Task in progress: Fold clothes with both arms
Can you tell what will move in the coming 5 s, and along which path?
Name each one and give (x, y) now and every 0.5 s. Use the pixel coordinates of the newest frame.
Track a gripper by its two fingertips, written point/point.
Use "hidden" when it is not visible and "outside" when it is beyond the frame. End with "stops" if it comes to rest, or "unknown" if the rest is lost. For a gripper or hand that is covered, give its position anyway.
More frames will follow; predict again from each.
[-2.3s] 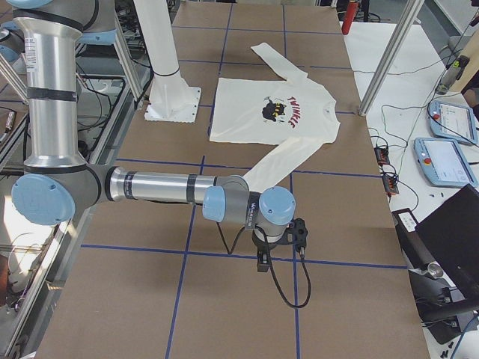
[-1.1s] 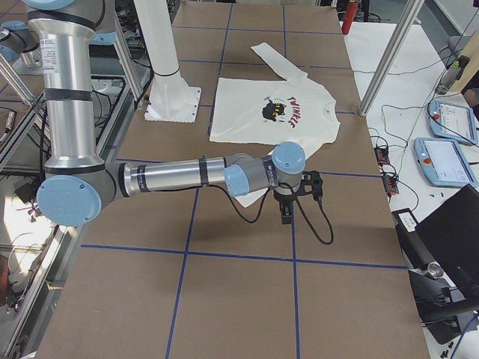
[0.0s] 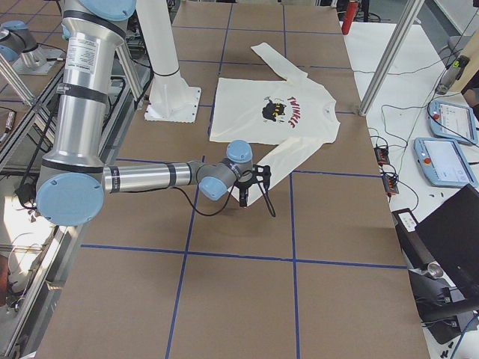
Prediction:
robot's right gripper: (247, 185)/(246, 204) (241, 186)/(240, 204) (238, 188)/(238, 206) (237, 191)/(237, 207) (237, 195)/(237, 204) (240, 195)/(240, 195) (259, 174)/(259, 174) (291, 130)/(291, 130) (321, 85)/(321, 85) (315, 63)/(315, 64) (304, 65)/(305, 67)

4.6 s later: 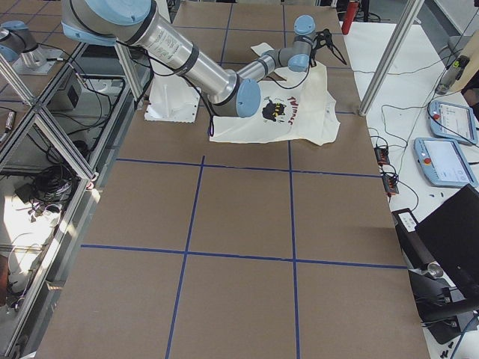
robot's left gripper: outside/(281, 2) outside/(281, 3) outside/(282, 4) outside/(287, 6) (277, 10)/(279, 16) (266, 29)/(271, 35) (256, 42)/(262, 48) (253, 43)/(259, 49) (254, 44)/(259, 50) (256, 46)/(258, 49) (258, 48)/(258, 48)
robot's right gripper: (313, 63)/(314, 64) (303, 64)/(304, 66) (299, 54)/(302, 67) (299, 58)/(299, 73) (298, 79)/(298, 93) (296, 108)/(298, 123) (293, 120)/(297, 135) stops

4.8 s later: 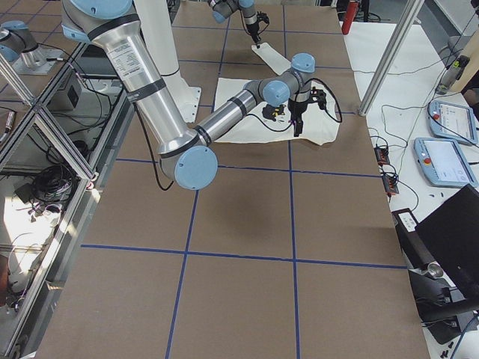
robot's left gripper: (257, 48)/(258, 48) (261, 48)/(261, 48) (286, 45)/(286, 45) (310, 51)/(310, 51) (318, 80)/(318, 80) (311, 98)/(311, 98) (301, 113)/(304, 115) (299, 110)/(305, 114) (288, 96)/(292, 102) (271, 68)/(272, 75) (261, 56)/(261, 63)
robot's right gripper: (293, 121)/(296, 136) (291, 124)/(294, 140) (286, 140)/(287, 156) (281, 157)/(281, 175) (279, 160)/(279, 178) (280, 161)/(279, 179) (280, 162)/(279, 180) (280, 159)/(280, 178) (272, 144)/(271, 161) (253, 128)/(249, 143) (232, 126)/(228, 140)

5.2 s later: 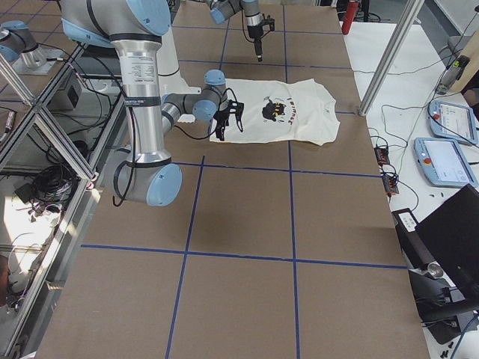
robot's left gripper: (260, 55)/(260, 62) (260, 54)/(259, 61) (260, 54)/(259, 61) (260, 54)/(259, 61) (260, 54)/(260, 61) (260, 54)/(259, 61) (255, 58)/(256, 64) (232, 70)/(236, 76) (221, 74)/(225, 81) (218, 74)/(221, 82) (216, 75)/(220, 83)
robot's right gripper: (224, 127)/(220, 141) (217, 133)/(213, 146) (214, 137)/(210, 149) (212, 138)/(208, 149) (210, 139)/(208, 147) (208, 143)/(208, 143) (210, 138)/(210, 138) (215, 131)/(215, 132) (218, 130)/(217, 131) stops

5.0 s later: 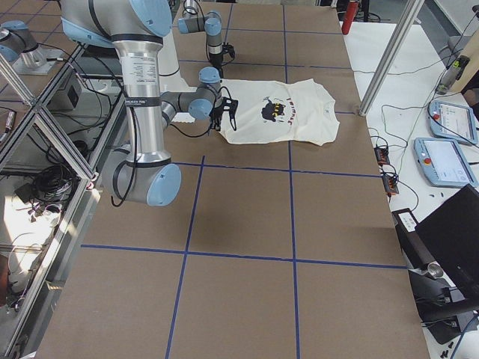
white long-sleeved printed shirt: (276, 111) (276, 111) (276, 111) (276, 111) (276, 111) (274, 110) (265, 108) (261, 107) (265, 107) (269, 107) (273, 107)
robot's left gripper: (216, 75)/(220, 83) (217, 77)/(220, 84) (218, 79)/(219, 83) (220, 79)/(221, 82) (221, 80)/(221, 80) (220, 72)/(220, 72) (214, 65)/(214, 66) (202, 61)/(202, 61) (205, 59)/(205, 59) (231, 57)/(232, 58) (259, 55)/(259, 55)
robot's right gripper: (219, 130)/(219, 131) (219, 130)/(219, 130) (220, 130)/(220, 130) (221, 130)/(220, 130) (221, 129)/(221, 130) (219, 128)/(219, 128) (211, 130)/(211, 130) (194, 122)/(194, 122) (208, 118)/(208, 118) (246, 115)/(246, 115) (273, 114)/(273, 114)

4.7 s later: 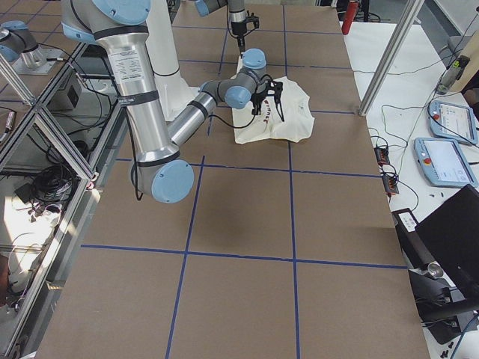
white long-sleeved printed shirt: (271, 107) (274, 107) (278, 107) (281, 108) (281, 108) (281, 109) (281, 110) (281, 110) (281, 110) (279, 112) (275, 115)
robot's left gripper: (243, 58)/(243, 59) (268, 55)/(268, 55) (286, 62)/(286, 62) (292, 67)/(293, 68) (295, 70)/(295, 70) (296, 71)/(296, 71) (296, 66)/(299, 71) (295, 58)/(299, 66) (294, 56)/(299, 64) stops
robot's right gripper: (259, 114)/(259, 114) (282, 114)/(282, 115) (304, 121)/(304, 122) (310, 127)/(310, 128) (310, 128)/(310, 129) (310, 127)/(310, 128) (306, 120)/(303, 134) (278, 126)/(275, 141) (264, 131)/(262, 145) (260, 137)/(259, 144) (252, 142)/(252, 143)

